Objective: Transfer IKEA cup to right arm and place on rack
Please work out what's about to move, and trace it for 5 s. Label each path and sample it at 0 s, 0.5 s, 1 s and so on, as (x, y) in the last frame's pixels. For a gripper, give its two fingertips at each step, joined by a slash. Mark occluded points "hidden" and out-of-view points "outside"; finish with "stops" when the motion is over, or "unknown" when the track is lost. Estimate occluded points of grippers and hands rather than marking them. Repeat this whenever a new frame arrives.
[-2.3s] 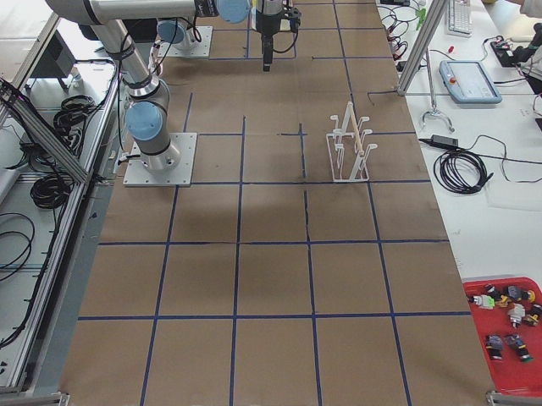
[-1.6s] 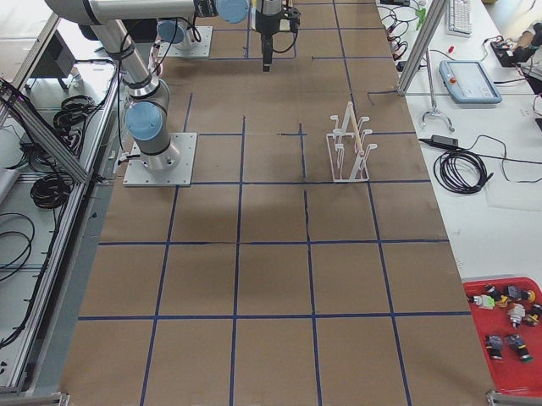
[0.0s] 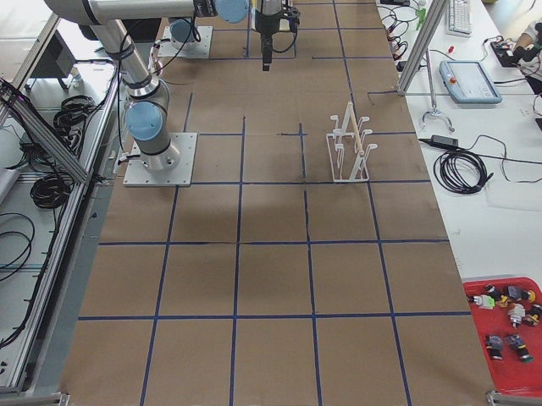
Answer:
robot's left gripper: outside outside/(289, 5) (286, 5)/(287, 14) (284, 13)/(285, 22) (284, 17)/(285, 26) (283, 18)/(284, 26) (282, 23)/(282, 23) (282, 9)/(282, 9) outside outside outside

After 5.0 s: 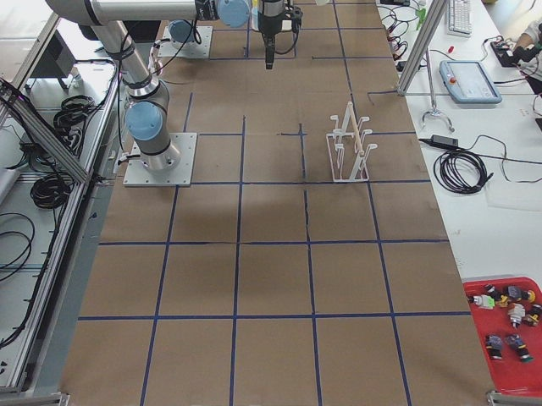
white cup: (322, 0) (319, 10) (317, 19) (314, 25) (311, 30) (309, 34) stops
robot's left gripper: outside (329, 11)/(329, 11) (314, 23)/(313, 23) (304, 29)/(304, 29) (302, 34)/(301, 35) (301, 39)/(300, 39) stops
robot's right gripper: (269, 52)/(269, 69) (285, 60)/(279, 79) (291, 45)/(281, 67) (297, 32)/(285, 53) (299, 28)/(286, 48) (301, 27)/(289, 48) (304, 35)/(293, 55) (307, 40)/(293, 58) (310, 37)/(297, 54) (314, 33)/(300, 51) (315, 34)/(302, 51)

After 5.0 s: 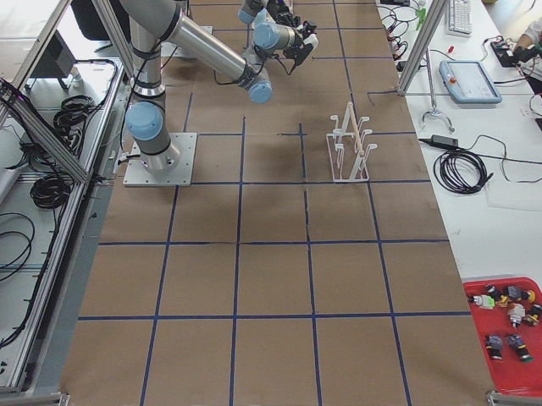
white cup: (307, 36) (307, 36) (307, 36) (307, 36) (307, 36) (313, 41) (325, 51) (337, 61) (349, 71) (362, 78) (370, 89)
robot's left gripper: (301, 39)/(300, 39) (301, 40)/(300, 40) (301, 40)/(300, 40) (301, 40)/(300, 40) (302, 39)/(300, 40) (307, 34)/(293, 36) (309, 20)/(297, 22) (316, 11)/(306, 13) (329, 10)/(324, 13) outside/(319, 5) outside
robot's right gripper: (315, 34)/(302, 51) (316, 34)/(303, 51) (317, 35)/(304, 52) (317, 38)/(307, 51) (316, 38)/(306, 50) (316, 38)/(307, 50) (324, 40)/(315, 54) (340, 54)/(335, 71) (356, 62)/(356, 79) (370, 64)/(374, 79) (380, 81)/(384, 95)

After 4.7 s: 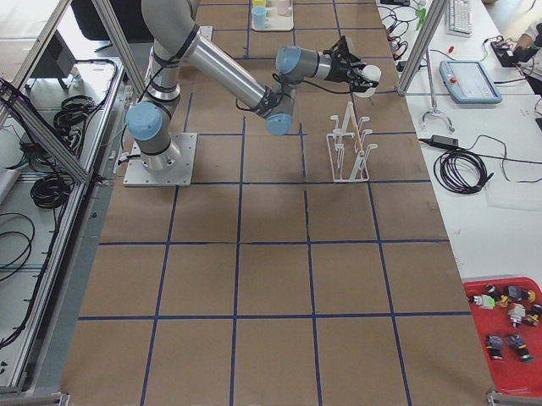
white cup: (367, 81) (372, 94) (374, 104) (371, 109) (369, 117) (367, 126) stops
robot's left gripper: outside/(309, 1) outside outside outside outside outside outside/(260, 1) (260, 3)/(258, 12) (260, 11)/(258, 19) (259, 13)/(258, 22) (258, 17)/(257, 22)
robot's right gripper: (374, 71)/(378, 85) (383, 85)/(387, 99) (382, 95)/(386, 109) (379, 99)/(383, 112) (376, 102)/(380, 116) (374, 103)/(378, 117) (372, 100)/(378, 119) (374, 94)/(380, 114) (376, 69)/(384, 88) (372, 44)/(381, 63) (365, 27)/(372, 49)

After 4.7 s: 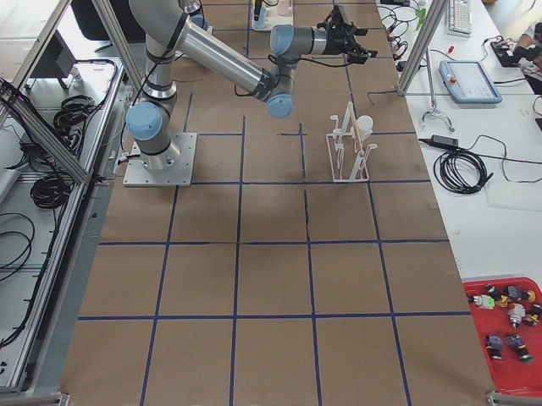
light blue cup: (259, 18) (262, 11) (266, 5) (268, 1) hidden hidden hidden (339, 10) (334, 20) (330, 28) (329, 31)
robot's left gripper: (259, 14)/(257, 22) (257, 19)/(257, 21) (259, 9)/(259, 9) outside outside outside outside (333, 12)/(332, 12) (327, 23)/(326, 23) (323, 34)/(323, 34) (320, 32)/(320, 32)
robot's right gripper: (369, 35)/(377, 55) (364, 26)/(369, 51) (359, 28)/(358, 55) (346, 36)/(339, 61) (333, 34)/(323, 58) (327, 29)/(317, 52) (325, 33)/(315, 54) (326, 36)/(315, 57) (326, 42)/(315, 62) (328, 38)/(317, 58) (331, 34)/(320, 54)

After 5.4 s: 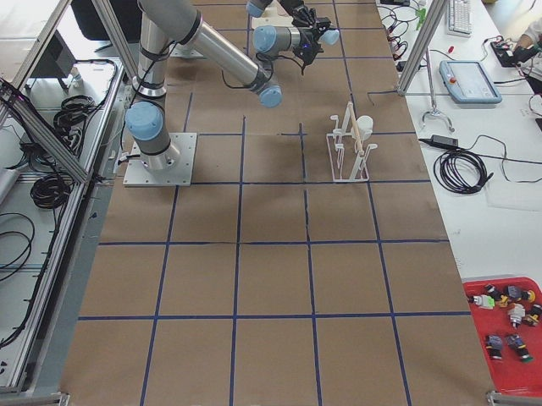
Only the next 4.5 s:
light blue cup: (328, 34) (328, 34) (328, 34) (328, 34) (328, 34) (328, 34) (330, 36) (335, 39) (339, 42) (349, 50)
robot's left gripper: (319, 34)/(319, 34) (319, 35)/(319, 35) (319, 36)/(319, 36) (319, 35)/(319, 36) (320, 35)/(319, 35) (320, 35)/(319, 35) (322, 33)/(318, 35) (324, 23)/(312, 30) (321, 9)/(312, 16) (323, 2)/(317, 8)
robot's right gripper: (335, 31)/(324, 51) (336, 30)/(325, 49) (338, 30)/(326, 49) (337, 29)/(326, 47) (337, 28)/(326, 47) (336, 30)/(328, 44) (336, 30)/(328, 44) (337, 30)/(329, 44) (344, 33)/(338, 49) (355, 43)/(353, 61)

